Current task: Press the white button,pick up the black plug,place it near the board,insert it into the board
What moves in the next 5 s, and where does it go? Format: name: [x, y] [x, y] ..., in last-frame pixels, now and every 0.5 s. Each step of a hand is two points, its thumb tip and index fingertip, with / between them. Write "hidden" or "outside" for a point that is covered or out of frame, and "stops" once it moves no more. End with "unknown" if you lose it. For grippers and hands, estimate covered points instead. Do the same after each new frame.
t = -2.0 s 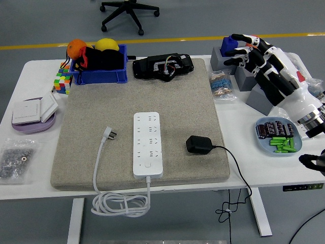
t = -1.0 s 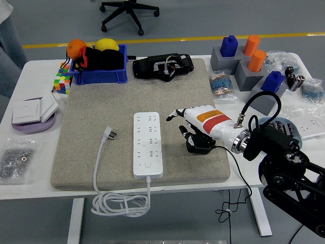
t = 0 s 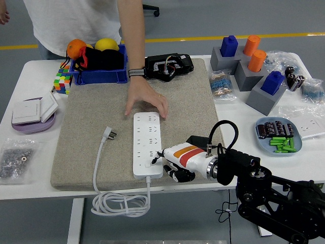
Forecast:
white and black robot hand: [165, 167]/[152, 163] [156, 164]/[144, 162] [155, 166]/[144, 165] [158, 165]/[146, 164] [158, 164]/[146, 163] [155, 144]/[143, 142] [157, 115]/[143, 102] [163, 117]/[166, 74] [165, 118]/[172, 73] [172, 121]/[176, 78] [186, 138]/[185, 104]
human hand on the left: [9, 14]/[8, 21] [28, 21]/[25, 25] [28, 26]/[25, 29] [31, 26]/[27, 29] [30, 26]/[26, 29] [31, 28]/[28, 31] [34, 28]/[30, 32] [33, 30]/[30, 33] [33, 32]/[30, 36] [73, 80]/[70, 94] [101, 114]/[102, 127]
human hand on the right: [126, 114]/[164, 117] [132, 125]/[161, 126] [132, 125]/[161, 126] [131, 125]/[161, 127] [131, 125]/[160, 127] [131, 124]/[162, 125] [130, 122]/[162, 119] [132, 123]/[162, 119] [133, 122]/[163, 120] [142, 120]/[171, 121] [145, 118]/[174, 121]

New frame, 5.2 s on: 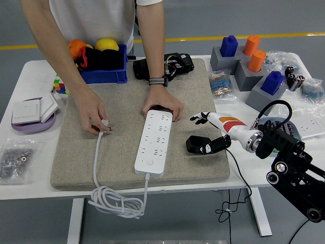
black plug adapter: [199, 145] [199, 145] [199, 145] [199, 145] [197, 145] [186, 140] [171, 136] [157, 142] [153, 147] [156, 146] [159, 147]
white cord plug: [105, 126] [97, 119] [89, 73] [81, 51] [79, 104] [78, 108] stops
white and black robot hand: [192, 149]/[190, 119] [197, 155]/[190, 128] [198, 155]/[192, 134] [199, 155]/[193, 136] [196, 154]/[191, 137] [183, 150]/[182, 131] [168, 147]/[169, 126] [154, 153]/[154, 131] [151, 159]/[151, 136] [153, 156]/[153, 134] [156, 158]/[155, 136]
human hand on the left: [106, 121]/[110, 130] [99, 114]/[102, 124] [90, 67]/[92, 74] [82, 45]/[81, 54] [69, 101]/[66, 112] [37, 78]/[31, 88] [10, 54]/[1, 62] [20, 74]/[6, 77] [18, 79]/[6, 79] stops
human hand on the right: [145, 117]/[174, 120] [145, 118]/[173, 120] [144, 119]/[173, 120] [144, 119]/[173, 120] [144, 119]/[173, 121] [142, 117]/[175, 120] [148, 101]/[178, 103] [172, 44]/[180, 43] [153, 58]/[170, 55] stops

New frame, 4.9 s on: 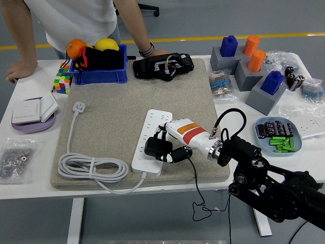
white and black robot hand: [156, 158]/[155, 136] [158, 157]/[157, 135] [159, 158]/[158, 136] [160, 156]/[158, 135] [160, 158]/[159, 137] [160, 158]/[159, 136] [161, 157]/[160, 136] [161, 158]/[161, 136] [160, 161]/[162, 140] stops
human hand on the right: [153, 58]/[170, 55] [153, 58]/[170, 55] [153, 58]/[170, 55] [153, 58]/[170, 55] [153, 58]/[170, 55] [150, 82]/[164, 82] [146, 115]/[157, 118] stops

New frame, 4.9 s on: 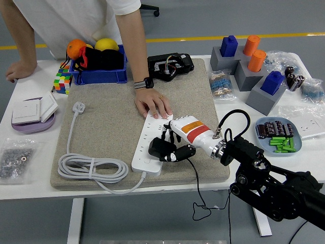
white and black robot hand: [160, 159]/[163, 139] [160, 159]/[163, 138] [161, 160]/[164, 139] [162, 158]/[164, 137] [158, 156]/[158, 132] [155, 149]/[154, 122] [163, 148]/[161, 120] [168, 154]/[167, 133] [167, 157]/[162, 141] [165, 160]/[160, 144] [162, 161]/[157, 144]

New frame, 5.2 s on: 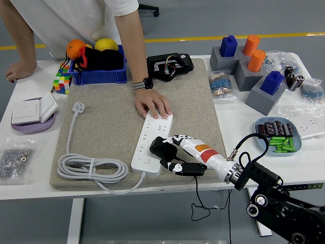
white and black robot hand: [160, 162]/[156, 144] [154, 162]/[154, 143] [152, 163]/[151, 144] [151, 163]/[149, 145] [158, 141]/[155, 123] [191, 100]/[193, 80] [249, 71]/[257, 50] [296, 68]/[309, 48] [322, 70]/[324, 49] [324, 82]/[324, 58] [322, 84]/[324, 61]
human hand on the right: [145, 117]/[155, 118] [145, 118]/[155, 119] [145, 118]/[155, 119] [145, 118]/[155, 119] [145, 117]/[155, 119] [130, 80]/[140, 79] [102, 5]/[110, 3] outside outside outside outside

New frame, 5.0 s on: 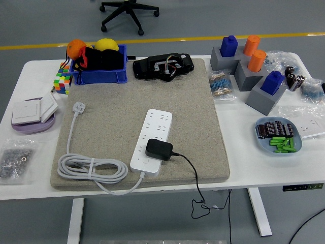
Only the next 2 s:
white and black robot hand: [322, 84]/[324, 61] [313, 85]/[324, 60] [314, 74]/[324, 51] [312, 68]/[324, 47] [312, 67]/[324, 46]

